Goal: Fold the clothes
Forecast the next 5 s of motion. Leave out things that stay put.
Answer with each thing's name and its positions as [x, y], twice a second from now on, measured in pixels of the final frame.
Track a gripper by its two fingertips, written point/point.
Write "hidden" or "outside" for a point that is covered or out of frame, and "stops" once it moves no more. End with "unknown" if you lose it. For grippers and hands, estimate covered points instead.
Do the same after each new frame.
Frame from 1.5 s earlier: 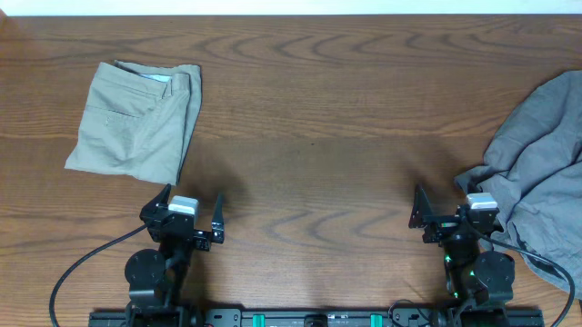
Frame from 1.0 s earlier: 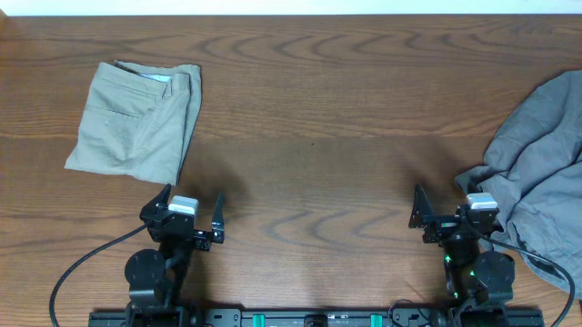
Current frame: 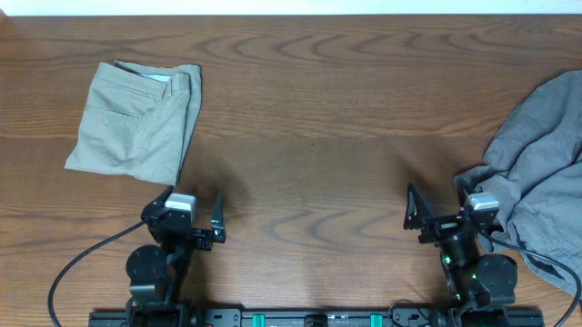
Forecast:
robot's left gripper: [174, 187]/[221, 194] [162, 160]/[211, 163] [167, 131]/[214, 128] stops
robot's right gripper: [411, 186]/[455, 180] [419, 155]/[466, 154] [404, 111]/[445, 122] [449, 156]/[489, 176] [464, 161]/[464, 161] [470, 164]/[510, 183] [452, 150]/[452, 150] [460, 159]/[499, 177] [458, 176]/[458, 176] [372, 127]/[382, 130] [470, 164]/[500, 187]

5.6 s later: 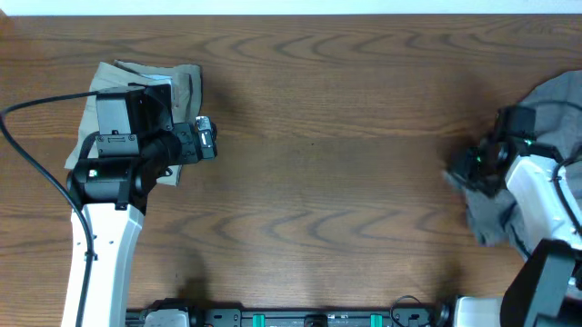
grey shorts: [540, 174] [501, 159] [445, 178] [437, 181] [424, 172] [389, 151] [347, 146] [356, 148] stops
robot's left gripper: [168, 131]/[214, 128] [168, 129]/[214, 126] [167, 125]/[214, 122] [167, 124]/[214, 121] [169, 124]/[215, 121] [169, 124]/[215, 121] [176, 119]/[221, 116] [221, 125]/[254, 122] [232, 125]/[261, 123] stops
robot's right gripper: [452, 169]/[452, 169] [350, 139]/[350, 139] [304, 166]/[317, 155] [418, 78]/[443, 89] [425, 90]/[429, 96] [342, 66]/[342, 66] [283, 83]/[302, 81] [374, 67]/[399, 71] [386, 94]/[386, 94] [425, 71]/[434, 71] [353, 91]/[367, 86]

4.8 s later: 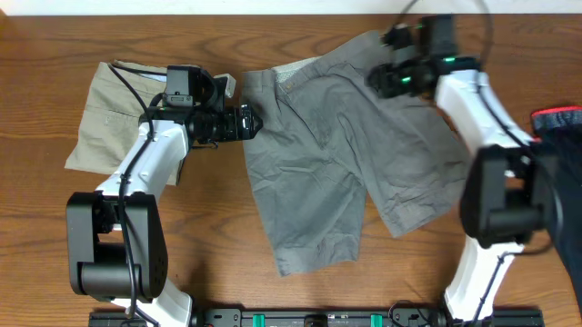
grey shorts: [356, 148] [356, 148] [361, 143] [373, 144] [372, 144] [365, 148] [339, 154] [328, 152] [341, 138] [346, 134] [346, 134]
robot's left gripper: [232, 125]/[262, 123] [232, 125]/[262, 123] [230, 125]/[264, 123] [229, 120]/[263, 119] [263, 126]/[283, 127] [249, 145]/[250, 145] [211, 144]/[212, 144] [203, 150]/[215, 147] [201, 146]/[217, 142] stops
robot's right gripper: [366, 82]/[385, 76] [368, 91]/[368, 91] [416, 69]/[416, 69] [420, 81]/[438, 80] [405, 92]/[424, 92] [423, 128]/[423, 128] [441, 120]/[441, 120] [408, 141]/[427, 145] [421, 116]/[421, 116] [455, 121]/[478, 132] [449, 139]/[466, 153]

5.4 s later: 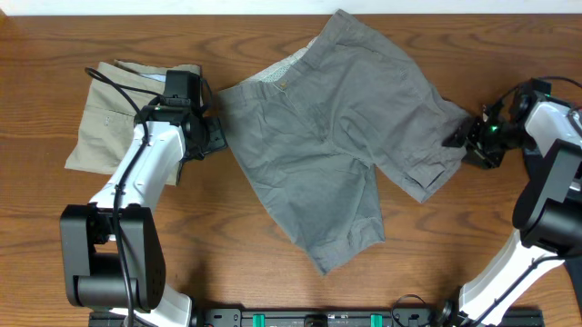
grey shorts: [346, 134] [346, 134] [346, 133] [349, 131] [360, 128] [366, 126] [366, 126] [367, 126] [374, 125] [375, 124] [368, 126]
robot's left gripper: [198, 146]/[220, 139] [199, 145]/[221, 138] [199, 145]/[221, 138] [199, 143]/[221, 136] [198, 142]/[222, 134] [200, 136]/[230, 130] [204, 126]/[235, 125] [205, 126]/[235, 126] [209, 125]/[240, 125] [225, 118]/[253, 119] [242, 123]/[243, 123]
robot's right gripper: [445, 145]/[460, 159] [454, 146]/[467, 157] [460, 149]/[460, 149] [494, 89]/[494, 89] [514, 86]/[514, 86] [512, 98]/[523, 110] [418, 125]/[422, 127] [414, 129]/[414, 129] [463, 108]/[463, 108] [446, 79]/[461, 85] [409, 106]/[425, 111]

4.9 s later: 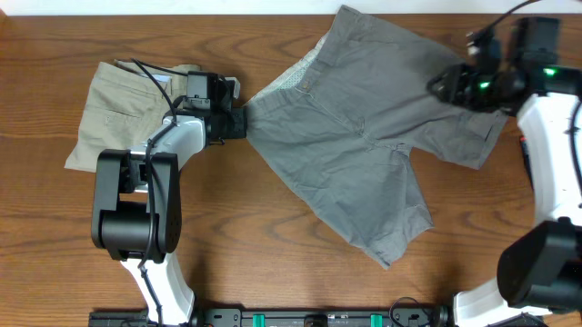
grey shorts: [375, 124] [341, 132] [333, 134] [331, 135] [331, 135] [331, 135] [340, 134] [358, 133] [371, 133] [376, 133] [376, 133]
robot's left gripper: [242, 122]/[243, 122] [206, 129]/[206, 129] [199, 140]/[200, 139] [196, 140]/[201, 139] [194, 138]/[202, 137] [194, 136]/[204, 135] [209, 132]/[224, 130] [230, 145]/[244, 145] [232, 137]/[246, 137] [261, 104]/[281, 107] [280, 103]/[299, 108]
robot's right gripper: [421, 92]/[437, 97] [402, 156]/[408, 158] [423, 120]/[423, 120] [399, 138]/[414, 142] [391, 211]/[406, 217] [388, 226]/[394, 229] [414, 194]/[414, 194] [462, 173]/[462, 173] [488, 175]/[488, 175] stops

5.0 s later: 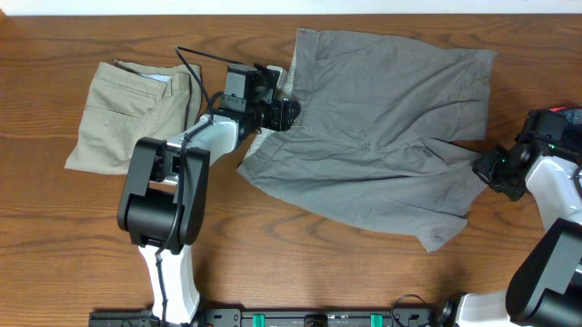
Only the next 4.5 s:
robot's left gripper: [280, 103]/[299, 108] [289, 99]/[306, 104] [286, 101]/[303, 106] [299, 99]/[300, 99] [266, 92]/[266, 92] [261, 93]/[287, 94] [275, 95]/[296, 99] [280, 91]/[299, 96] [292, 94]/[308, 99] [289, 96]/[304, 101]

